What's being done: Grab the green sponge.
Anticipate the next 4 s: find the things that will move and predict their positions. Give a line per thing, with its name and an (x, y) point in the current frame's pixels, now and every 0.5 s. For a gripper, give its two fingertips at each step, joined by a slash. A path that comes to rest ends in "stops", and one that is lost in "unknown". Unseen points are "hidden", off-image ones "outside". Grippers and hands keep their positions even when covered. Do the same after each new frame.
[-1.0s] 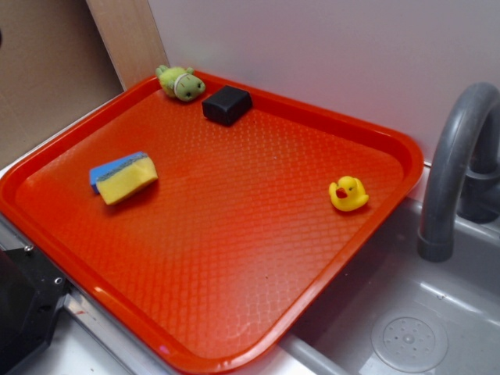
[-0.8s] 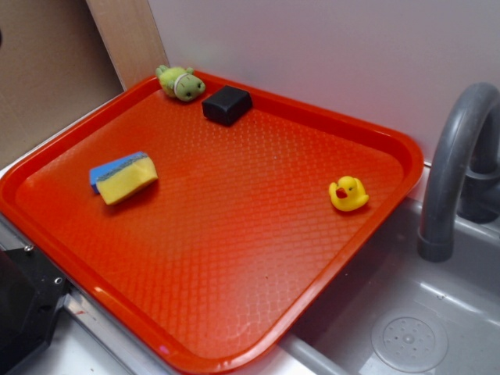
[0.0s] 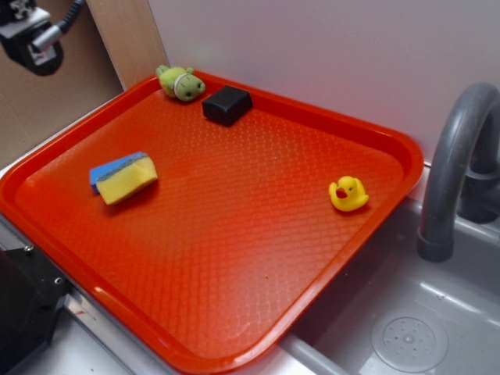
yellow sponge with green scouring pad: (127, 180) (127, 180) (127, 180) (127, 180) (127, 180) (125, 177) (124, 172) (122, 160) (120, 123)
robot's right gripper: outside/(41, 59) (50, 64)/(100, 107) (87, 114)/(125, 159) (113, 141)/(146, 184) (117, 165)/(148, 208) (111, 156)/(143, 197) (115, 159)/(137, 186) (117, 157)/(132, 173) (107, 91)/(122, 101)

